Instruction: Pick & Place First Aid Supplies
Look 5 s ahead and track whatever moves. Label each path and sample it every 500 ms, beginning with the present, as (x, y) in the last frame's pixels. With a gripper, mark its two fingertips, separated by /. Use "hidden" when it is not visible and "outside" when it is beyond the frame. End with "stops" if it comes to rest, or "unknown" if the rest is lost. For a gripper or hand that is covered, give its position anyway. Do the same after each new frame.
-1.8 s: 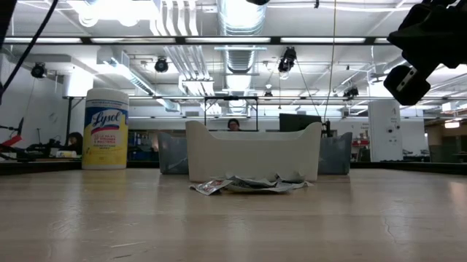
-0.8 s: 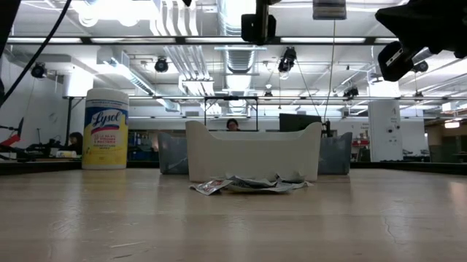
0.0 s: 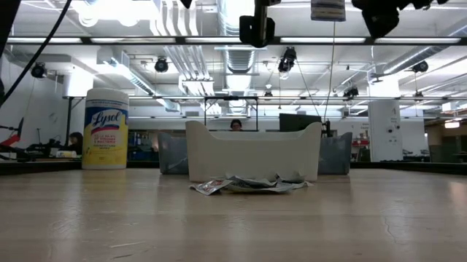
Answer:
white packet with blue stripes: (328, 5) (328, 4) (329, 3) (329, 3) (332, 24) (328, 65) (314, 97) (295, 123) (282, 133) hidden hidden
robot's left gripper: outside outside outside outside outside (284, 54)/(288, 42) (258, 82)/(263, 77) (230, 71)/(234, 63) (181, 61)/(181, 53) (166, 63)/(165, 55) (166, 64)/(164, 56)
robot's right gripper: outside/(353, 3) outside/(319, 8) outside/(319, 1) outside (325, 11)/(325, 11) (327, 74)/(327, 74) (314, 95)/(314, 95) (294, 124)/(294, 124) (282, 133)/(282, 133) (290, 137)/(290, 137) (294, 142)/(298, 144)

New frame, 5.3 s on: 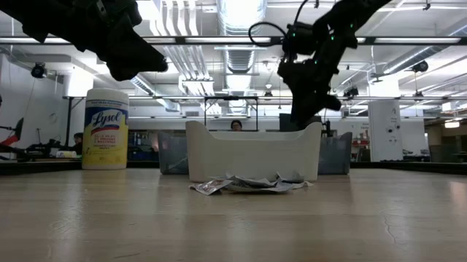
robot's left gripper: (166, 64)/(164, 56) (166, 64)/(164, 56) (166, 64)/(164, 57) (166, 64)/(164, 57) (165, 63)/(163, 55) (162, 65)/(159, 58) stops
robot's right gripper: (290, 124)/(295, 127) (294, 62)/(296, 67) (329, 28)/(333, 36) (328, 80)/(336, 85) (313, 164)/(323, 166) (286, 148)/(295, 151) (288, 157)/(298, 161) (288, 158)/(311, 165) (293, 165)/(312, 170) (299, 175)/(319, 181) (292, 175)/(313, 182)

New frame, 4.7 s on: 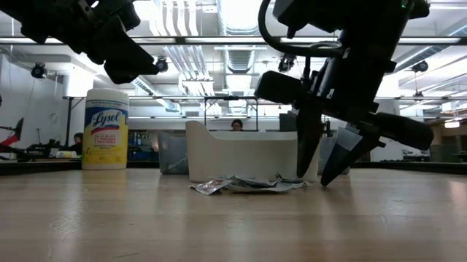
small crumpled packet: (290, 179) (290, 179) (290, 178) (288, 179) (309, 182) (327, 183) (337, 183) (353, 188) (358, 188) (359, 186) (357, 183)
flat white printed packet: (287, 186) (287, 186) (287, 186) (285, 186) (310, 190) (332, 193) (346, 194) (373, 197) stops
robot's right gripper: (300, 178)/(320, 184) (293, 177)/(311, 183) (299, 184)/(309, 187) (305, 188)/(305, 188) (324, 193)/(324, 193) (358, 196)/(358, 196) (367, 199)/(368, 199) (372, 193)/(390, 196) (368, 178)/(381, 181) (360, 179)/(375, 181) (356, 187)/(373, 189)

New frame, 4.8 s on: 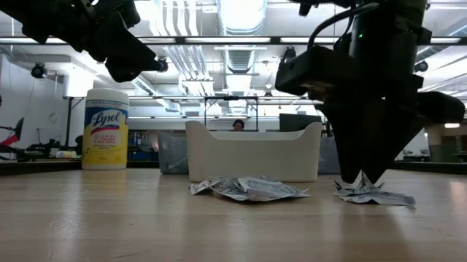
small crumpled packet: (359, 186) (354, 179) (350, 172) (340, 154) (312, 91) (284, 28) (256, 9) (229, 20) (219, 26) (223, 28) (225, 30)
robot's left gripper: (160, 63)/(157, 54) (160, 63)/(157, 55) (161, 62)/(157, 54) (161, 63)/(157, 54) (161, 63)/(157, 55) (162, 60)/(159, 52) (175, 26)/(172, 15) (190, 29)/(190, 18) (212, 35)/(215, 27) (214, 39)/(219, 33) (214, 39)/(219, 32)
robot's right gripper: (350, 183)/(366, 185) (360, 192)/(375, 193) (361, 194)/(362, 194) (354, 161)/(355, 161) (348, 58)/(348, 58) (296, 15)/(296, 15) (239, 16)/(239, 16) (219, 26)/(219, 26) (222, 24)/(222, 24) stops

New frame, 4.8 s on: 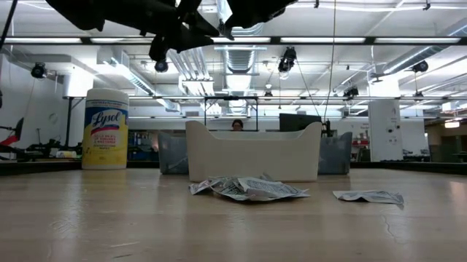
small crumpled packet: (225, 30) (226, 29) (227, 28) (228, 28) (228, 28) (226, 29) (221, 34) (220, 37) (222, 55) (213, 77) (203, 99)
robot's left gripper: (214, 39)/(219, 32) (214, 39)/(219, 32) (215, 36)/(220, 28) (221, 38)/(226, 30) (222, 34)/(227, 26) (223, 32)/(227, 24) (224, 36)/(227, 31) (227, 39)/(227, 39) (222, 59)/(222, 59) (206, 92)/(206, 92) (199, 108)/(199, 108)
robot's right gripper: (226, 26)/(226, 26) (225, 22)/(225, 22) (224, 21)/(224, 21) (229, 25)/(229, 25) (227, 23)/(227, 23) (224, 26)/(224, 26) (217, 28)/(217, 28) (219, 30)/(219, 30) (235, 53)/(235, 53) (252, 56)/(253, 56) (259, 50)/(259, 50)

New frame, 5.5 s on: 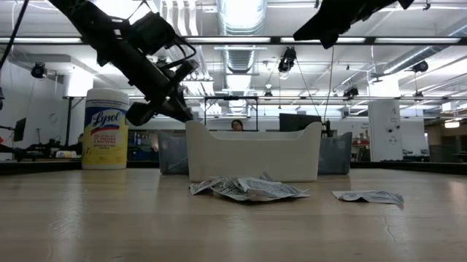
robot's left gripper: (194, 120)/(194, 120) (205, 130)/(205, 130) (204, 139)/(204, 139) (199, 136)/(208, 132) (188, 83)/(196, 76) (193, 55)/(199, 45) (190, 49)/(196, 31) (185, 108)/(194, 90) (187, 123)/(199, 109) (192, 122)/(206, 110) (192, 128)/(205, 119)
robot's right gripper: (292, 38)/(292, 38) (298, 37)/(298, 37) (298, 37)/(298, 37) (299, 40)/(299, 40) (312, 55)/(312, 55) (334, 21)/(334, 21) (348, 52)/(348, 52) (355, 41)/(355, 41) (356, 55)/(356, 55) stops

